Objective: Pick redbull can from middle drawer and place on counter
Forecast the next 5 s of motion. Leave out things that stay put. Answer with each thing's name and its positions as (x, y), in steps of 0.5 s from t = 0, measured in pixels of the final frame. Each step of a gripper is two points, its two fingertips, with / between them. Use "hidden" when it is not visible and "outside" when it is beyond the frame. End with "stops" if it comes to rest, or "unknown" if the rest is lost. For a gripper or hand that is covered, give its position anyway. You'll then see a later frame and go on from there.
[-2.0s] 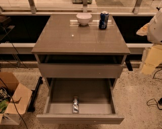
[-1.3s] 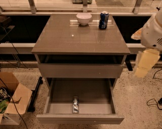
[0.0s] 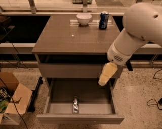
robot gripper with yellow fingers: (101, 84)/(109, 56) (91, 85)/(100, 62) (84, 87)/(96, 67) (80, 88)/(93, 71) (75, 90)/(90, 76) (72, 92)/(92, 81) (69, 93)/(93, 87) (69, 95)/(93, 93) (69, 97)/(92, 97) (69, 98)/(92, 99) (68, 100)/(91, 101)

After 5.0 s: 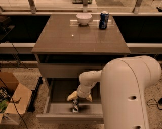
silver redbull can: (76, 105) (76, 105) (76, 105) (77, 105) (80, 105) (82, 103) (85, 99) (95, 91) (106, 80) (114, 69) (117, 62)
robot gripper with yellow fingers: (68, 100)/(91, 101) (67, 101)/(91, 103) (67, 102)/(90, 105) (73, 105)/(85, 106) (76, 104)/(85, 105) (79, 101)/(86, 103) (82, 96)/(87, 98) (91, 88)/(94, 90) (102, 77)/(104, 78) (110, 66)/(112, 67) (113, 59)/(114, 60)

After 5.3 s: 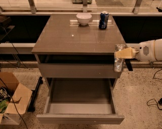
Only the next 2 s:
silver redbull can: (119, 58) (113, 47) (101, 38) (94, 35) (86, 33)
robot gripper with yellow fingers: (115, 55)/(116, 56) (107, 45)/(109, 46) (96, 37)/(98, 38) (89, 33)/(91, 34) (82, 30)/(84, 31)

